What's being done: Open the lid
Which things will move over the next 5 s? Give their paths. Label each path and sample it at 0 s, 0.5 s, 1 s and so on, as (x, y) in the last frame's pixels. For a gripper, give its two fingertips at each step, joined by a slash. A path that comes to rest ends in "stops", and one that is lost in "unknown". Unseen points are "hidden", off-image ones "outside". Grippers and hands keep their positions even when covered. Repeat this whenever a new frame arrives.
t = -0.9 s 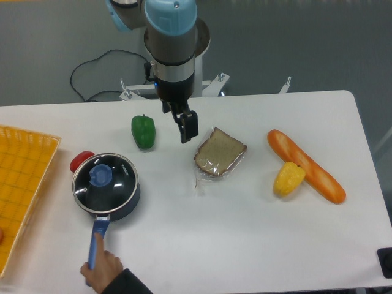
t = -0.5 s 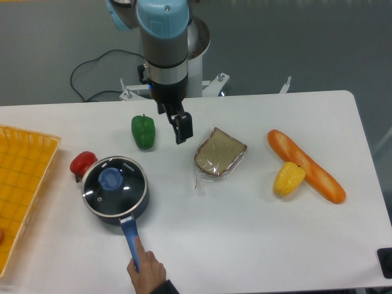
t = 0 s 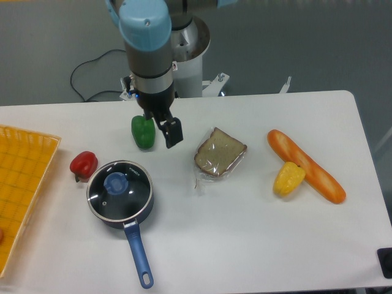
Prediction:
gripper: (180, 144)/(159, 118) (165, 156)/(138, 134) (138, 181)/(113, 159) (125, 184)/(110, 156) (133, 178)/(118, 151) (133, 179)/(117, 153) (134, 188)/(116, 163) (139, 193)/(121, 168) (139, 194)/(121, 168) (136, 196)/(118, 171) (131, 196)/(113, 170)

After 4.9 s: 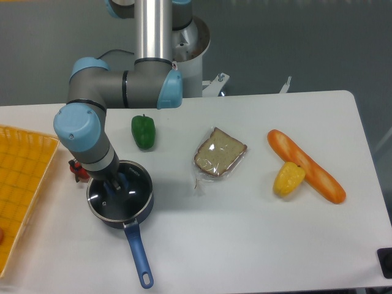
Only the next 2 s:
glass lid with blue knob: (120, 191) (120, 191) (118, 189) (117, 186) (116, 180)
gripper: (131, 196)/(113, 171) (132, 195)/(114, 171) (128, 189)/(120, 177) (124, 187)/(115, 176) (124, 181)/(117, 169)

